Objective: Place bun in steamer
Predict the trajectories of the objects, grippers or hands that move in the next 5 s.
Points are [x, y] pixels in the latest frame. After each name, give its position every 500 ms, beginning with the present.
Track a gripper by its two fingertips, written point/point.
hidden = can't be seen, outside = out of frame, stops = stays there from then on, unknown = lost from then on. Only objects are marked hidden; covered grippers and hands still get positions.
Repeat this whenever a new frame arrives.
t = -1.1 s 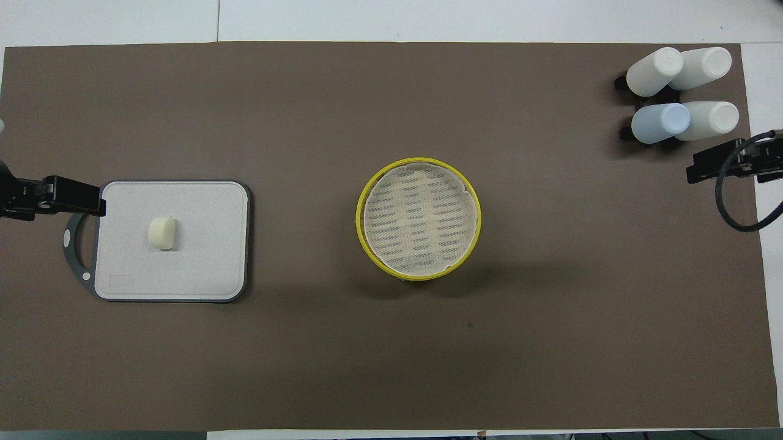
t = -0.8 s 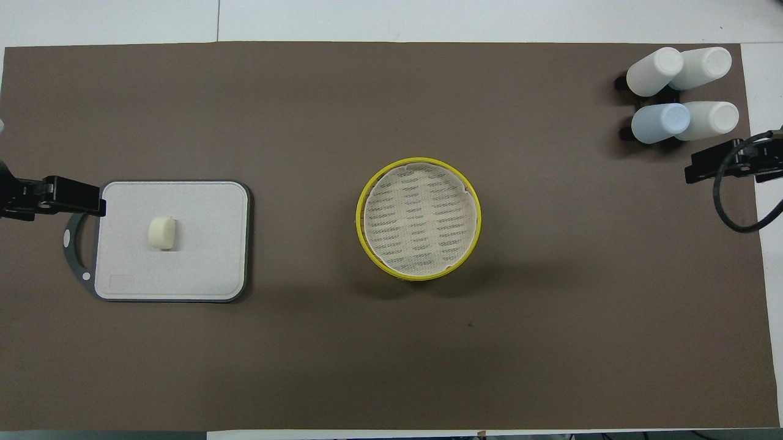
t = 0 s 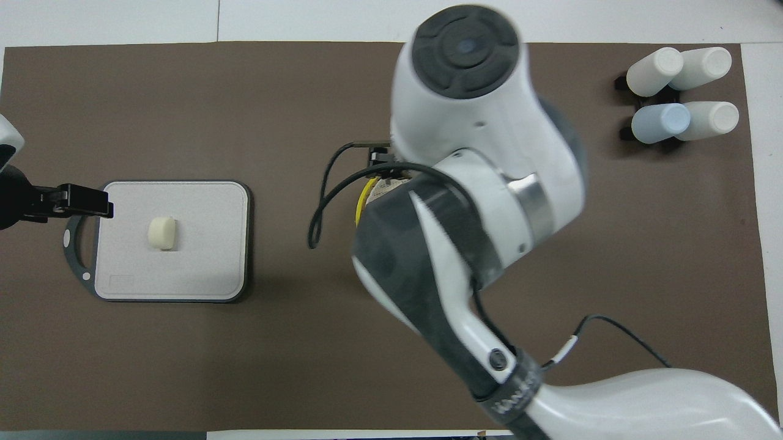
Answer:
pale bun: [161, 232] [161, 232] [161, 232] [161, 232] [161, 232] [147, 209] [309, 205] hidden hidden hidden hidden
yellow-rimmed woven steamer lid: [418, 218] [418, 218] [418, 218] [418, 218] [420, 217] [432, 210] [626, 174] [673, 186] [666, 190] [664, 188] [521, 198]
robot's left gripper: [112, 212]/[55, 219] [161, 232]/[116, 237] [176, 229]/[134, 233] [176, 232]/[153, 233] [167, 228]/[155, 228] [159, 194]/[144, 196] [317, 192]/[303, 196] [403, 212]/[391, 216] [408, 210]/[385, 217] [382, 190]/[338, 206] [211, 172]/[156, 187]
robot's right gripper: [425, 188]/[367, 187] [385, 210]/[337, 210] [379, 222]/[352, 222] [378, 222]/[353, 223] [362, 223]/[358, 223] [409, 195]/[404, 195] [589, 177]/[584, 178] [625, 204]/[620, 206] [610, 209]/[606, 210] [594, 203]/[590, 205] [456, 213]/[452, 214]

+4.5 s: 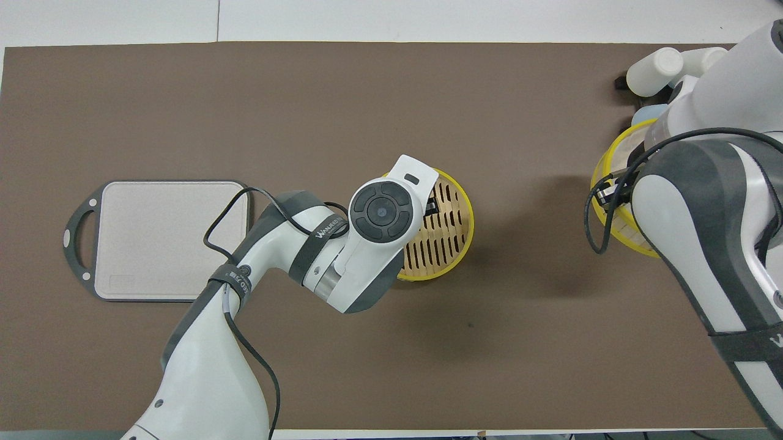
yellow-rimmed woven steamer lid: [664, 188] [520, 198] [431, 204] [421, 206] [415, 211] [416, 214] stops
robot's left gripper: [381, 189]/[337, 206] [210, 172]/[154, 187] [129, 200]/[67, 211] [125, 209]/[62, 220] [118, 211]/[56, 221] stops
robot's right gripper: [594, 203]/[589, 204] [455, 213]/[451, 214] [370, 208]/[366, 208] [367, 208]/[363, 208] [357, 214]/[353, 214] [361, 220]/[357, 220] [372, 223]/[350, 223] [422, 192]/[371, 188] [600, 182]/[538, 177] [695, 193]/[630, 191] [703, 190]/[637, 187]

